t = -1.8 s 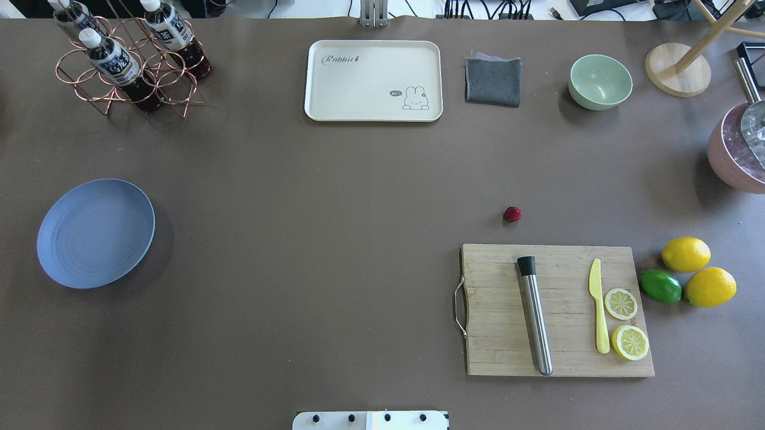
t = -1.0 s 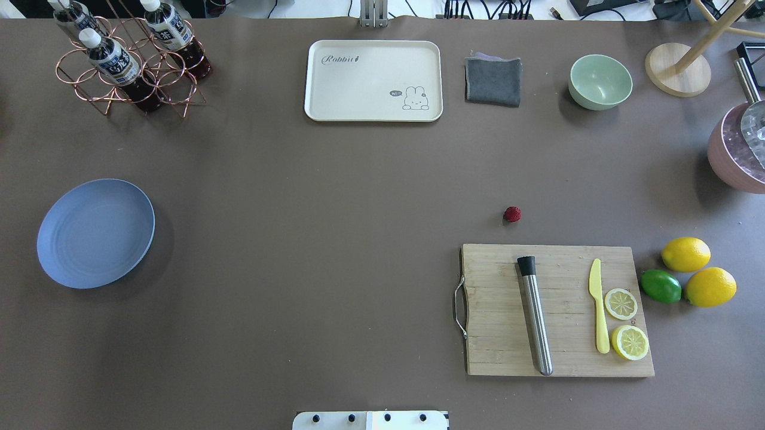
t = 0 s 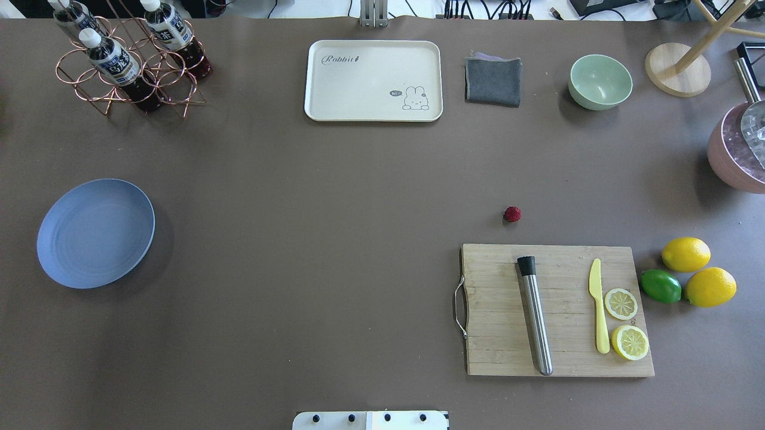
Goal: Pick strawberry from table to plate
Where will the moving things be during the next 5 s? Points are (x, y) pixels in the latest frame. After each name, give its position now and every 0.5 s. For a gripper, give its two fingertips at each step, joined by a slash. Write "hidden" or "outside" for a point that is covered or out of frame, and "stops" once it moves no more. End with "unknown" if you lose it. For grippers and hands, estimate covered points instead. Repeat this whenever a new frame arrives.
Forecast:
blue plate: (96, 233) (96, 233) (96, 233) (96, 233) (96, 233) (96, 233) (96, 233) (98, 233) (108, 233) (136, 219) (214, 214)
robot's left gripper: outside outside outside outside outside outside (10, 219)/(48, 221) (43, 223)/(70, 224) (57, 226)/(62, 226) (79, 217)/(80, 217) (159, 223)/(160, 223)
robot's right gripper: outside outside outside outside outside outside outside outside outside outside (710, 160)/(750, 154)

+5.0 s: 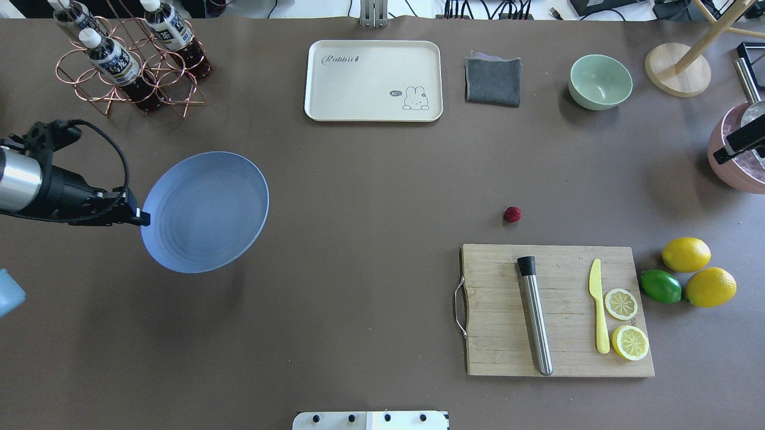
blue plate: (204, 213) (304, 226) (358, 257) (367, 265) stops
red strawberry: (512, 215) (512, 215) (512, 215) (512, 215) (512, 215) (512, 215) (492, 204) (444, 215) hidden hidden (368, 272)
robot's left gripper: (149, 220)/(150, 220) (246, 234)/(248, 233) (298, 266)/(299, 266) (310, 275)/(312, 275) (310, 276)/(311, 275) (306, 276)/(319, 273) (298, 268)/(325, 260) (235, 228)/(263, 223) (163, 197)/(191, 196) (143, 189)/(173, 188) (142, 188)/(173, 188)
robot's right gripper: (719, 159)/(759, 153) (620, 167)/(664, 162) (547, 189)/(591, 183) (509, 212)/(548, 207) (499, 219)/(534, 214) (503, 220)/(525, 217) (493, 209)/(507, 208) (438, 216)/(453, 215) (374, 259)/(389, 260) (358, 275)/(373, 276) (354, 275)/(384, 276)

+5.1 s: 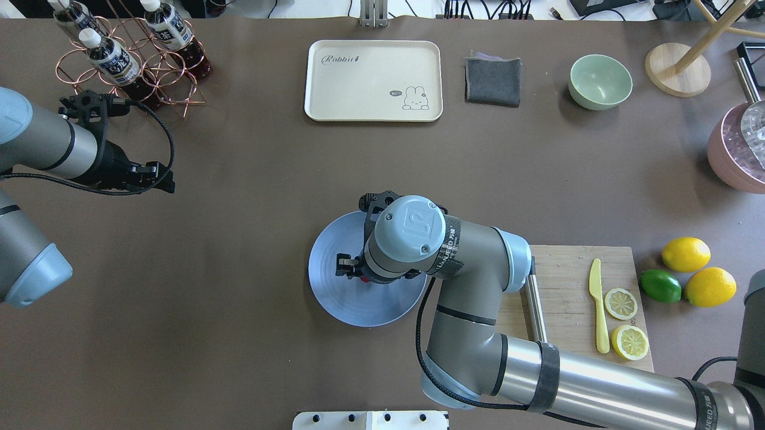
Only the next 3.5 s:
robot's left gripper: (143, 188)/(173, 188) (135, 178)/(165, 176) (42, 153)/(74, 152) outside outside outside outside outside
robot's right gripper: (352, 273)/(388, 274) (393, 216)/(440, 222) (565, 157)/(612, 156) outside outside outside stops

